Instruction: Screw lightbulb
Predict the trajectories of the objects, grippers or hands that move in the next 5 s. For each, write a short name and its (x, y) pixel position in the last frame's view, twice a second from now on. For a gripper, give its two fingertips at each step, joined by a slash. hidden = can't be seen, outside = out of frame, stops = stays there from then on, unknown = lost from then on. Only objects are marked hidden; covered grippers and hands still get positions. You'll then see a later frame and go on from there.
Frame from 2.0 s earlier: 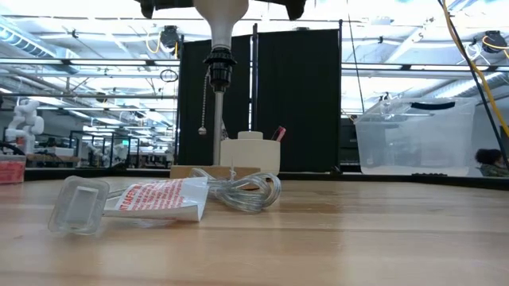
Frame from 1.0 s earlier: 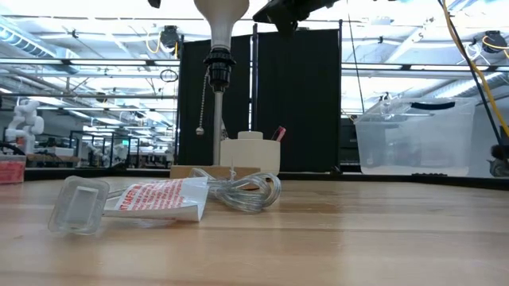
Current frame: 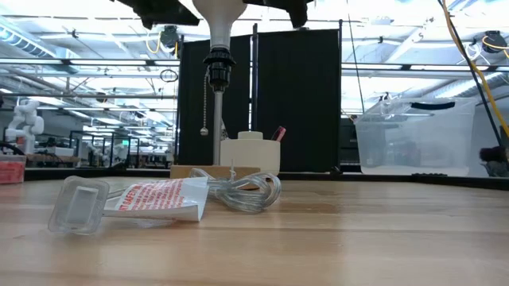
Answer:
robot's left gripper: (198, 22)/(198, 22) outside outside (194, 1)/(194, 1) (198, 8)/(198, 8) outside outside (200, 6)/(200, 6) (197, 13)/(197, 13) outside outside
robot's right gripper: outside (250, 14)/(250, 14) (250, 11)/(250, 11) outside outside (246, 17)/(246, 17) (250, 19)/(250, 19) (248, 8)/(248, 8) (244, 2)/(244, 2) (251, 26)/(251, 26) (248, 13)/(248, 13)

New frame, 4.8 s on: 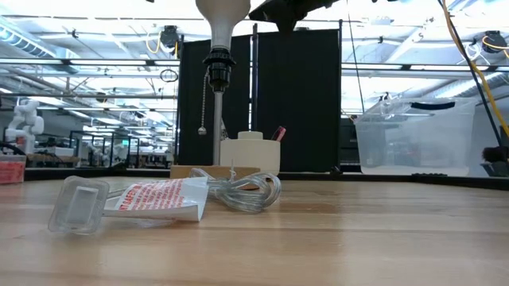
clear power cord with plug and warning tag: (165, 200) (165, 200) (165, 200) (165, 200) (163, 200) (152, 200) (146, 200) (138, 199) (124, 196) stops
robot's left gripper: outside (195, 4)/(195, 4) (192, 5)/(192, 5) outside (194, 0)/(194, 0) (194, 19)/(194, 19) outside outside (193, 22)/(193, 22) (190, 53)/(190, 53) (200, 28)/(200, 27)
robot's right gripper: (250, 16)/(250, 16) (247, 7)/(247, 7) (246, 7)/(246, 7) (252, 22)/(252, 22) (248, 10)/(248, 10) (244, 1)/(244, 1) (248, 21)/(248, 21) (246, 15)/(246, 15) outside (244, 25)/(244, 25) (249, 28)/(249, 28)

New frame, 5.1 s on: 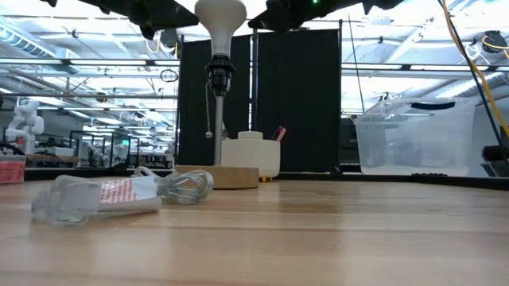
clear power cord with plug and warning tag: (122, 195) (122, 195) (100, 191) (78, 186) (78, 186) (78, 186) (77, 185) (73, 183) stops
robot's left gripper: (199, 23)/(199, 23) (193, 5)/(193, 5) (194, 16)/(194, 16) (191, 28)/(191, 28) (186, 40)/(187, 39) (192, 9)/(192, 8) (193, 17)/(193, 17) (191, 30)/(192, 29) (191, 84)/(192, 84) (193, 95)/(194, 89) (206, 112)/(213, 106)
robot's right gripper: (249, 24)/(249, 24) (246, 17)/(246, 17) (244, 14)/(244, 14) (240, 9)/(240, 9) (243, 19)/(243, 19) (246, 29)/(246, 29) (246, 19)/(246, 19) (241, 9)/(241, 9) (243, 33)/(244, 34) (226, 61)/(239, 67) (220, 41)/(234, 50)

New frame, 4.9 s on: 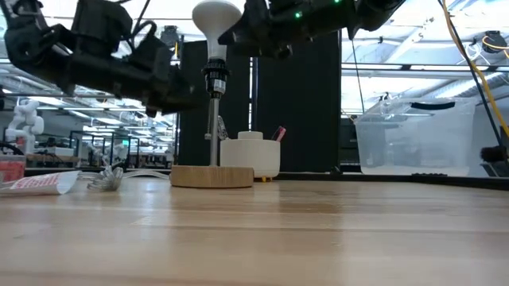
white lightbulb: (217, 28) (217, 28) (216, 29) (214, 32) (213, 32) (211, 31) (212, 26) (216, 15) (218, 14) (220, 16) (218, 21)
robot's left gripper: (205, 105)/(211, 99) (225, 119)/(233, 113) (232, 133)/(237, 131) (234, 131)/(235, 131) (234, 131)/(235, 131) (234, 131)/(235, 131) (238, 131)/(239, 130) (242, 130)/(242, 130) (242, 128)/(242, 128) (242, 129)/(242, 129) (238, 131)/(239, 131)
robot's right gripper: (219, 42)/(233, 52) (219, 38)/(233, 49) (219, 35)/(232, 46) (218, 32)/(231, 45) (207, 36)/(223, 49) (200, 36)/(213, 46) (205, 39)/(213, 46) (211, 31)/(214, 39) (213, 26)/(215, 37) (223, 25)/(231, 39) (235, 31)/(252, 44)

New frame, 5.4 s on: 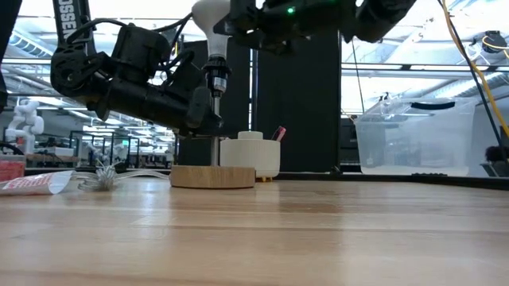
white lightbulb: (216, 25) (216, 25) (215, 25) (214, 19) (223, 8) (229, 1) (227, 0) (223, 0) (222, 3) (223, 7) (223, 11)
lamp with round wooden base: (215, 126) (215, 126) (215, 126) (216, 125) (214, 122) (212, 119) (209, 118) (211, 118) (214, 120) stops
robot's right gripper: (215, 30)/(236, 42) (207, 35)/(225, 46) (206, 35)/(216, 43) (205, 33)/(211, 41) (217, 23)/(217, 32) (223, 0)/(217, 12) outside/(214, 10) (223, 5)/(215, 25) (245, 35)/(238, 50) (240, 53)/(244, 62) (216, 34)/(236, 46)

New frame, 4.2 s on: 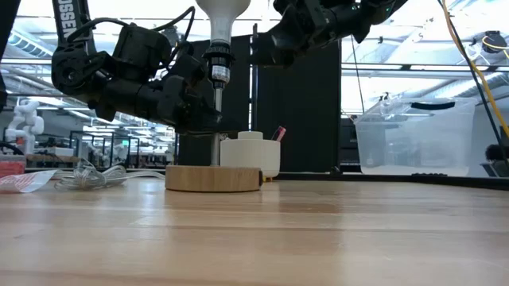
white lightbulb: (223, 5) (223, 8) (223, 12) (223, 15) (220, 16) (213, 11) (217, 7) (221, 4) (224, 1) (222, 0) (218, 0)
robot's right gripper: (250, 46)/(244, 60) (233, 37)/(245, 48) (214, 38)/(238, 49) (211, 24)/(235, 39) (209, 20)/(225, 30) (205, 19)/(217, 27) (198, 17)/(206, 24) (208, 11)/(209, 19) (221, 6)/(216, 16) outside/(212, 10) outside/(213, 13)

